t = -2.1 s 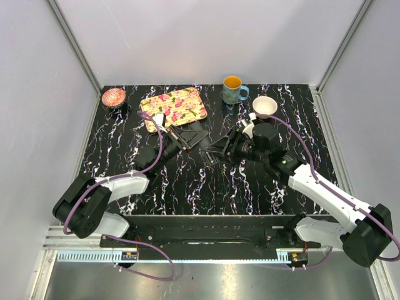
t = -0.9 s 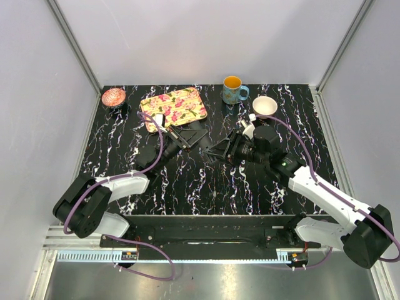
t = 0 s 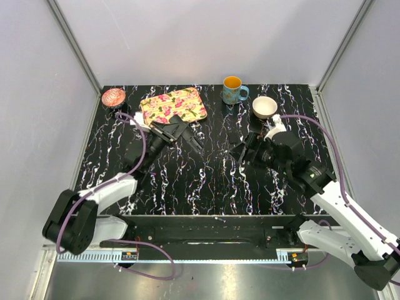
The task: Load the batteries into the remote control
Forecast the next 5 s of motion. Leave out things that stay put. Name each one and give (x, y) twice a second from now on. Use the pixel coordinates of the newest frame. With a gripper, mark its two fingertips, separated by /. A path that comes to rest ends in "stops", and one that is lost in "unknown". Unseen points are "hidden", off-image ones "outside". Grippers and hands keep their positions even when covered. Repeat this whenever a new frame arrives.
black remote control: (187, 134) (171, 135) (156, 135) (160, 129) (160, 127) (160, 128) stops
robot's left gripper: (187, 122)/(187, 121) (164, 134)/(164, 133) (156, 123)/(157, 122) (163, 116)/(163, 115) (161, 112)/(161, 112) (161, 113)/(161, 112) (161, 116)/(161, 115) stops
robot's right gripper: (229, 152)/(244, 156) (213, 171)/(229, 169) (182, 167)/(194, 160) (160, 173)/(167, 163) (154, 177)/(159, 166) (152, 176)/(154, 169) (153, 174)/(157, 167) (154, 173)/(158, 167) (152, 175)/(158, 163) (154, 171)/(155, 169) (155, 169)/(155, 169)

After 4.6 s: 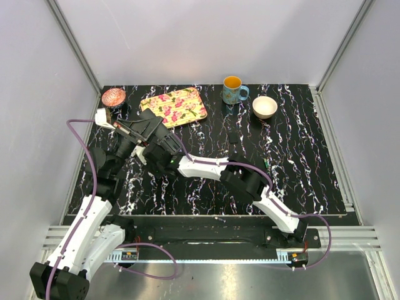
black remote control: (161, 131) (161, 131) (162, 130) (166, 137) (170, 145) (171, 149) (171, 150) (171, 150) (172, 151) stops
robot's left gripper: (161, 117)/(161, 116) (161, 117)/(161, 116) (163, 116)/(162, 115) (171, 131)/(171, 130) (172, 133)/(172, 132) (172, 137)/(172, 136) (172, 138)/(172, 137) (172, 139)/(172, 138) (173, 140)/(172, 139) stops
robot's right gripper: (154, 170)/(155, 170) (156, 169)/(156, 169) (199, 166)/(199, 166) (219, 171)/(219, 171) (215, 175)/(227, 170) (218, 158)/(226, 155) (217, 165)/(224, 162) (217, 165)/(224, 162) (212, 155)/(228, 151) (210, 154)/(223, 151) (215, 160)/(223, 158)

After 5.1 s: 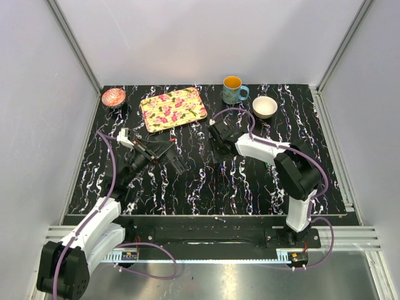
black remote control: (171, 154) (171, 156) (172, 157) (172, 159) (173, 160) (173, 160) (178, 159) (198, 153) (203, 154) stops
blue and purple battery: (222, 168) (222, 168) (222, 168) (222, 168) (222, 168) (223, 165) (222, 162) (212, 169) (208, 166) stops
robot's left gripper: (173, 142)/(173, 141) (173, 144)/(173, 143) (173, 145)/(173, 144) (173, 145)/(173, 144) (173, 146)/(173, 145) (173, 146)/(173, 145) (181, 149)/(181, 148) (202, 143)/(202, 142) (207, 143)/(207, 142) stops
robot's right gripper: (215, 161)/(223, 159) (217, 164)/(224, 162) (217, 164)/(224, 163) (214, 164)/(227, 162) (220, 164)/(223, 164) (222, 164)/(222, 164) (220, 149)/(220, 149) (211, 161)/(211, 161) (206, 158)/(206, 158) stops

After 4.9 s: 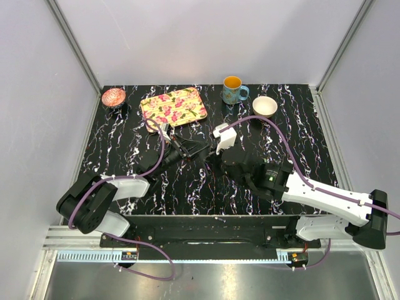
black remote control: (204, 155) (204, 153) (204, 152) (203, 151) (203, 150) (203, 149) stops
robot's left gripper: (209, 144)/(209, 143) (210, 141)/(210, 140) (210, 140)/(210, 139) (209, 138)/(209, 138) (208, 137)/(208, 136) stops
robot's right gripper: (207, 158)/(207, 158) (208, 160)/(208, 160) (208, 160)/(208, 160) (208, 159)/(210, 159) (205, 159)/(211, 157) (205, 154)/(215, 151) (208, 152)/(229, 149) (206, 156)/(222, 160) (205, 153)/(216, 159) stops

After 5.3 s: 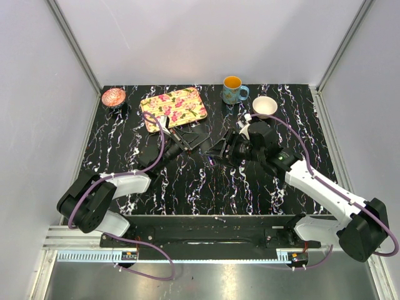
black remote control: (206, 147) (206, 146) (207, 145) (207, 145) (207, 147) (208, 149) (209, 150) (209, 151) (208, 151) (208, 151) (196, 156)
blue and purple battery: (211, 161) (211, 161) (212, 160) (212, 160) (212, 160) (212, 161) (212, 163) (212, 163) (212, 163) (212, 164) (201, 170)
robot's right gripper: (206, 154)/(214, 160) (205, 155)/(212, 161) (205, 155)/(212, 161) (205, 155)/(212, 161) (204, 153)/(215, 159) (211, 155)/(223, 158) (210, 160)/(217, 162) (210, 159)/(213, 160) (210, 159)/(212, 160) (209, 159)/(214, 161) (211, 153)/(223, 156)

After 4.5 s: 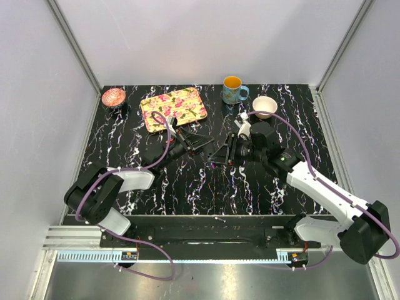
black remote control: (208, 151) (196, 156) (184, 161) (176, 165) (176, 166) (175, 168) (175, 168) (176, 168) (177, 168) stops
blue and purple battery: (212, 164) (201, 170) (190, 176) (182, 180) (181, 182) (180, 183) (180, 184) (181, 183) (182, 183) stops
red and orange battery: (172, 140) (172, 140) (172, 140) (172, 140) (172, 140) hidden hidden hidden hidden (234, 174) (234, 174)
robot's left gripper: (214, 139)/(214, 138) (214, 140)/(213, 139) (193, 144)/(192, 143) (180, 152)/(180, 152) (181, 153)/(180, 153) (179, 153)/(179, 154) (180, 155)/(179, 155) (180, 155)/(179, 155) (179, 155)/(179, 155) (181, 153)/(181, 153) (183, 154)/(183, 154)
robot's right gripper: (209, 159)/(214, 161) (211, 152)/(223, 155) (220, 152)/(233, 156) (181, 134)/(197, 132) (172, 140)/(188, 134) (165, 145)/(180, 138) (167, 142)/(179, 137) (169, 141)/(177, 138) (188, 145)/(196, 143) (227, 161)/(234, 165) (232, 169)/(238, 174)

